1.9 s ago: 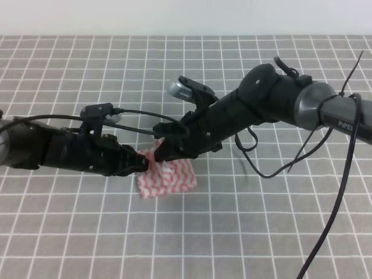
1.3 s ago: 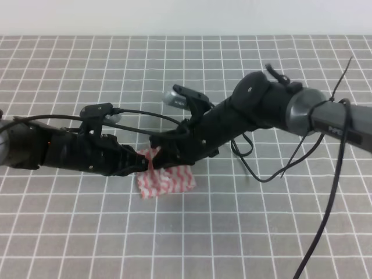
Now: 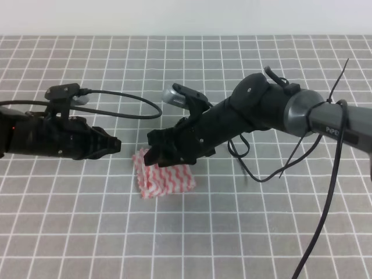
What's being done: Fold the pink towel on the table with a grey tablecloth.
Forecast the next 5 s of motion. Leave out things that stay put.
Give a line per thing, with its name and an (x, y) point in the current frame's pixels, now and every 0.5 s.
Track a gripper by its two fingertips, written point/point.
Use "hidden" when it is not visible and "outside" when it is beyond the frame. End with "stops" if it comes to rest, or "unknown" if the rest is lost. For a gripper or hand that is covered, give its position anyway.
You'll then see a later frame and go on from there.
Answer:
left gripper: (119, 150)/(120, 142) (140, 148)/(141, 140) (157, 170)/(159, 163) (149, 175)/(152, 167) (155, 174)/(157, 167) (154, 181)/(157, 173) (149, 172)/(152, 163) (151, 144)/(154, 136) (151, 148)/(154, 141) (146, 141)/(148, 133) (139, 131)/(141, 123)
right gripper: (145, 162)/(148, 137) (174, 155)/(176, 124) (181, 162)/(181, 130) (184, 172)/(183, 141) (185, 172)/(183, 141) (185, 172)/(184, 141) (181, 162)/(181, 132) (173, 145)/(175, 116) (175, 144)/(175, 117) (172, 151)/(168, 126) (161, 155)/(155, 130)

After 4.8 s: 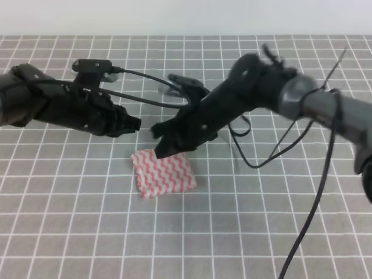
pink and white zigzag towel: (164, 170) (169, 167) stops
left gripper: (139, 128)/(141, 121) (139, 135)/(141, 125) (151, 143)/(154, 133) (158, 139)/(161, 131) (142, 132)/(144, 123) (74, 141)/(75, 129) (5, 189)/(5, 183) (31, 238)/(21, 229) (29, 239)/(19, 231) stops
right gripper: (156, 155)/(152, 130) (168, 155)/(160, 129) (181, 143)/(171, 116) (205, 126)/(194, 98) (236, 104)/(226, 75) (267, 59)/(266, 26) (341, 124)/(340, 112) outside outside outside outside

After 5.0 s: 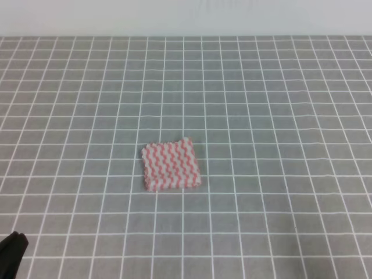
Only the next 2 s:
left gripper: (27, 240)/(17, 232) (27, 240)/(17, 232) (27, 240)/(17, 232) (27, 240)/(17, 232) (10, 243)/(4, 236)

